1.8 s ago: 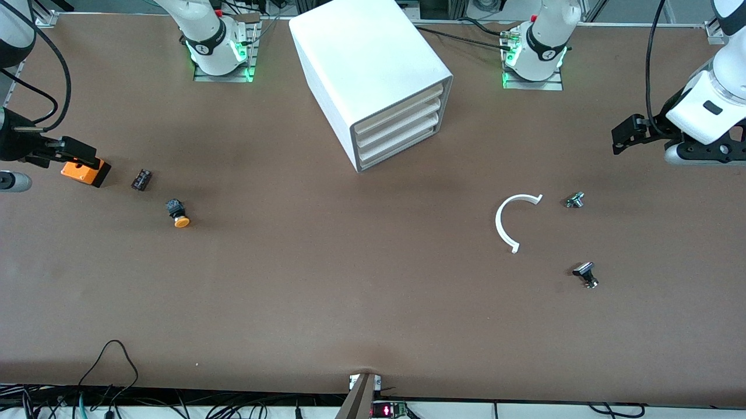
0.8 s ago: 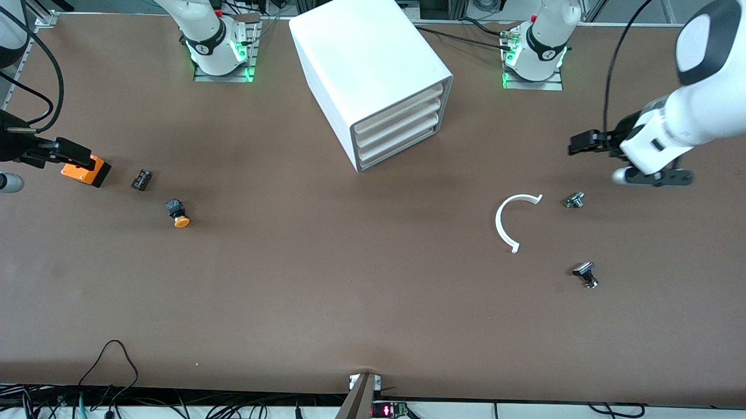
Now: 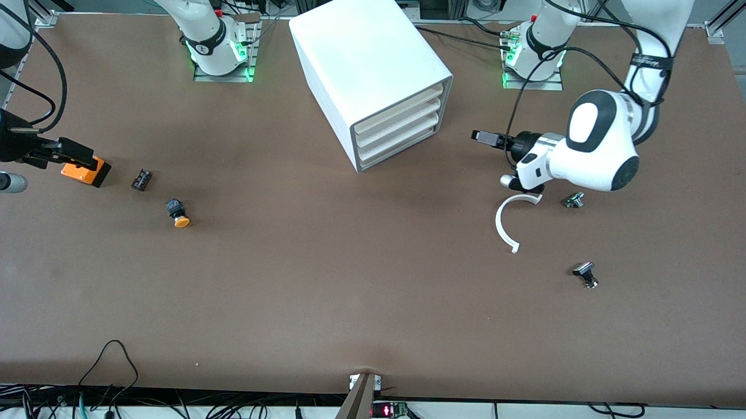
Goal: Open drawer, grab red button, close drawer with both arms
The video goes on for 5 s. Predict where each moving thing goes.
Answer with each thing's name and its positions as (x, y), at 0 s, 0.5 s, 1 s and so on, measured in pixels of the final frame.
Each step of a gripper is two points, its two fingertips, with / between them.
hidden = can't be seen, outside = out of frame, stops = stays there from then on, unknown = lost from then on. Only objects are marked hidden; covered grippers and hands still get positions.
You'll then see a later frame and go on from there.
white drawer: (379, 92) (379, 92) (380, 94) (387, 103) (394, 111) (405, 128) (417, 146) stops
red push button: hidden hidden hidden hidden hidden (405, 146) (418, 166) (420, 172) stops
robot's left gripper: (473, 135)/(495, 141) (437, 126)/(452, 133) (413, 115)/(427, 123) (398, 113)/(408, 119) (401, 118)/(405, 120) (431, 154)/(434, 156) (445, 176)/(450, 179) (480, 202)/(501, 212) (540, 195)/(570, 206) (585, 179)/(623, 191) (586, 180)/(624, 191)
robot's right gripper: (48, 164)/(94, 166) (48, 165)/(94, 166) (49, 165)/(95, 167) (51, 165)/(97, 167) (50, 168)/(96, 169) (80, 178)/(124, 177) (153, 196)/(195, 187) (240, 187)/(278, 166) (340, 172)/(362, 139) (398, 149)/(409, 114) (405, 159)/(410, 125)

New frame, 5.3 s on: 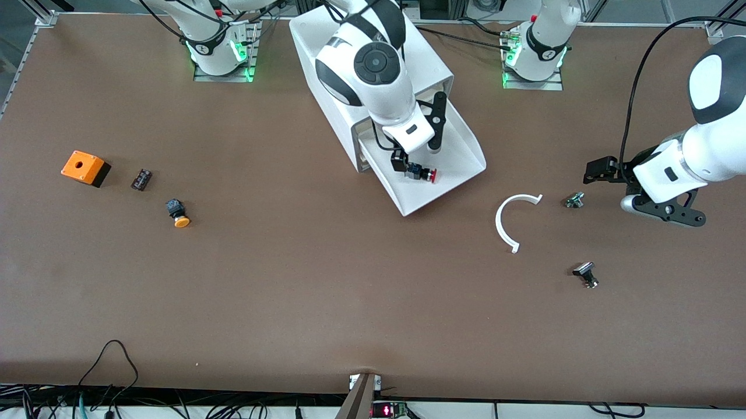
white drawer: (420, 151) (420, 151) (420, 151) (420, 151) (420, 151) (420, 151) (420, 151) (420, 151) (413, 142) (398, 120) (391, 109)
red push button: (420, 172) (420, 172) (419, 171) (419, 169) (387, 185) (339, 210) (314, 228) (297, 244) (287, 254) stops
robot's left gripper: (586, 180)/(624, 191) (576, 177)/(612, 188) (569, 175)/(601, 185) (571, 175)/(603, 186) (571, 177)/(603, 187) (544, 209)/(576, 213) (487, 226)/(517, 223) (452, 219)/(479, 206) (429, 206)/(454, 190) (402, 173)/(429, 159) (385, 141)/(413, 129)
robot's right gripper: (405, 165)/(410, 131) (412, 177)/(416, 145) (410, 184)/(414, 156) (412, 180)/(413, 169) (403, 160)/(404, 147) (329, 210)/(334, 198) (272, 250)/(278, 239) (279, 259)/(285, 248) (272, 270)/(288, 243) (252, 259)/(278, 228) (229, 227)/(267, 212)

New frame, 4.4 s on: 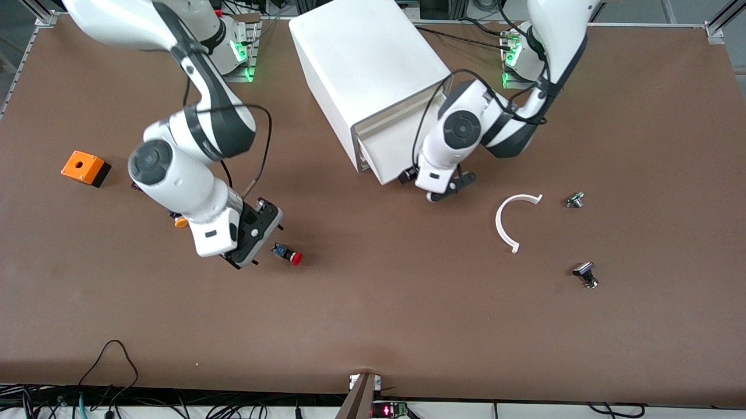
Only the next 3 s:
white drawer: (399, 121) (392, 111) (384, 100) (379, 92) stops
robot's left gripper: (407, 179)/(434, 164) (387, 145)/(414, 132) (389, 143)/(417, 132) (442, 193)/(472, 183) (521, 185)/(558, 181) (590, 167)/(633, 171) (610, 164)/(654, 164)
robot's right gripper: (255, 262)/(278, 231) (236, 230)/(272, 212) (162, 211)/(204, 210) (82, 187)/(129, 192) (46, 182)/(94, 185) stops

